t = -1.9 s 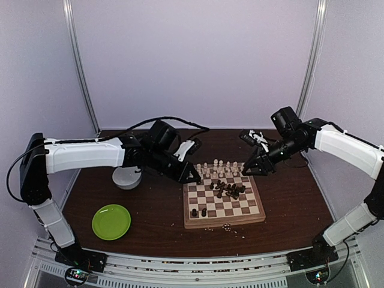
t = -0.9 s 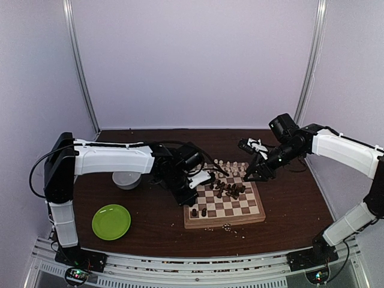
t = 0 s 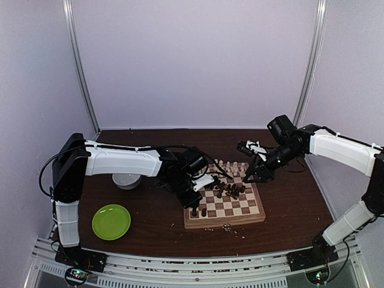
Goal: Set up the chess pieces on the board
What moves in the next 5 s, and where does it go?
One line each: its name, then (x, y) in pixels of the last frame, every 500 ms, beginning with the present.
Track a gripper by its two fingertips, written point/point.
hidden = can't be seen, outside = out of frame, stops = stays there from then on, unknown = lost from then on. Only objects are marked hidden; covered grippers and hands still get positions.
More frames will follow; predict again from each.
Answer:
short dark chess piece: (242, 189) (242, 189) (242, 189) (242, 189) (242, 189) (242, 189) (242, 189) (242, 189) (243, 189) (246, 190) (254, 195)
robot's left gripper: (196, 205)/(197, 206) (194, 203)/(197, 207) (193, 199)/(197, 206) (181, 160)/(188, 167) (151, 139)/(163, 145) (139, 127)/(152, 132) (139, 128)/(152, 132) (139, 128)/(152, 132) (140, 129)/(153, 134) stops
robot's right gripper: (244, 181)/(246, 174) (245, 181)/(246, 174) (245, 182)/(247, 175) (247, 177)/(250, 170) (243, 174)/(246, 167) (245, 183)/(248, 177) (243, 187)/(246, 181) (242, 188)/(244, 183) (242, 190)/(243, 187) (244, 185)/(246, 183) (254, 195)/(255, 193)

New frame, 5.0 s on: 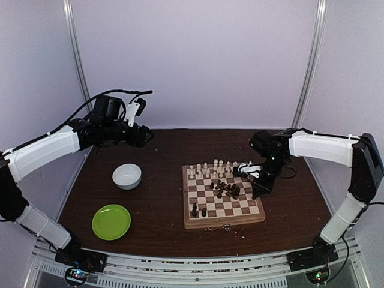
short dark chess piece: (254, 196) (259, 203) (257, 205) (255, 207) stops
robot's right gripper: (254, 196)/(255, 193) (260, 204)/(261, 201) (257, 205)/(258, 202) (254, 207)/(255, 204) (253, 208)/(254, 205) (253, 209)/(254, 204) (262, 192)/(264, 187) (263, 199)/(266, 196) (262, 202)/(266, 198) (262, 198)/(265, 194) (262, 196)/(265, 192)

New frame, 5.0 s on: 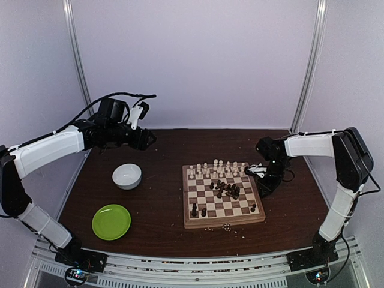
dark pawn: hidden hidden hidden hidden hidden hidden (260, 191) (245, 184) (236, 182) (234, 182) (233, 182)
robot's left gripper: (143, 135)/(156, 140) (143, 135)/(156, 140) (143, 135)/(155, 140) (144, 136)/(156, 141) (144, 136)/(156, 141) (144, 136)/(156, 141) (152, 139)/(162, 143) (191, 161)/(198, 165) (217, 176)/(223, 173) (225, 178)/(229, 175) (230, 179)/(233, 176)
robot's right gripper: (262, 196)/(265, 192) (261, 195)/(264, 191) (261, 194)/(264, 191) (262, 195)/(264, 192) (261, 194)/(263, 192) (265, 193)/(267, 191) (263, 195)/(265, 193) (246, 185)/(247, 183) (235, 182)/(236, 180) stops

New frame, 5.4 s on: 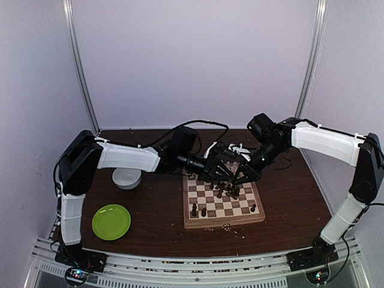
dark pawn: (233, 182) (231, 182) (221, 186) (208, 191) (203, 200) (203, 205) stops
robot's left gripper: (230, 179)/(233, 177) (231, 180)/(231, 179) (218, 185)/(219, 185) (208, 189)/(209, 190) (204, 199)/(205, 200) (205, 204)/(206, 205) (204, 203)/(204, 204) (206, 195)/(210, 201) (187, 150)/(193, 157) (149, 132)/(158, 136) (152, 130)/(161, 134)
robot's right gripper: (233, 184)/(234, 181) (233, 184)/(234, 180) (255, 181)/(256, 175) (254, 185)/(256, 179) (253, 187)/(255, 181) (254, 189)/(256, 183) (254, 191)/(256, 184) (254, 192)/(255, 185) (256, 184)/(258, 178) (240, 183)/(242, 176) (239, 189)/(241, 184)

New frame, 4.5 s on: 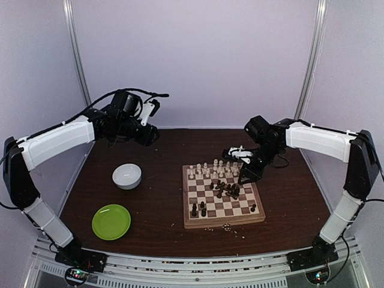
dark bishop: (237, 192) (237, 192) (238, 192) (240, 191) (243, 190) (243, 195) (241, 201) (240, 205) (240, 206) (240, 208) (240, 210)
tall dark chess piece: (232, 196) (232, 196) (232, 196) (230, 199) (228, 201) (229, 201) (230, 200) (229, 201) stops
robot's right gripper: (240, 183)/(242, 176) (239, 189)/(241, 184) (238, 190)/(239, 187) (241, 189)/(242, 188) (245, 188)/(245, 187) (246, 195)/(246, 194) (244, 200)/(244, 199) (242, 202)/(242, 201) (243, 204)/(243, 203) (242, 206)/(242, 205) (241, 208)/(241, 206)

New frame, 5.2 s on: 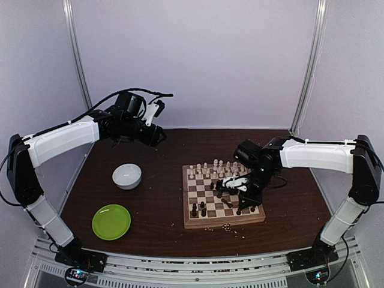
tall dark chess piece: (227, 203) (227, 203) (227, 203) (227, 203) (227, 203) (227, 203) (226, 191) (226, 177) (221, 172) stops
robot's left gripper: (156, 134)/(166, 138) (156, 134)/(166, 138) (156, 134)/(166, 138) (156, 134)/(166, 138) (156, 134)/(166, 138) (156, 134)/(166, 138) (158, 134)/(167, 139) (193, 154)/(197, 152) (215, 176)/(217, 173) (217, 175)/(220, 171) (217, 172)/(219, 169)
robot's right gripper: (240, 208)/(241, 206) (239, 207)/(240, 205) (239, 200)/(240, 193) (232, 200)/(233, 193) (230, 208)/(232, 200) (230, 208)/(232, 203) (230, 202)/(231, 198) (229, 180)/(230, 176) (224, 177)/(225, 174) (222, 179)/(223, 176) (222, 181)/(223, 177)

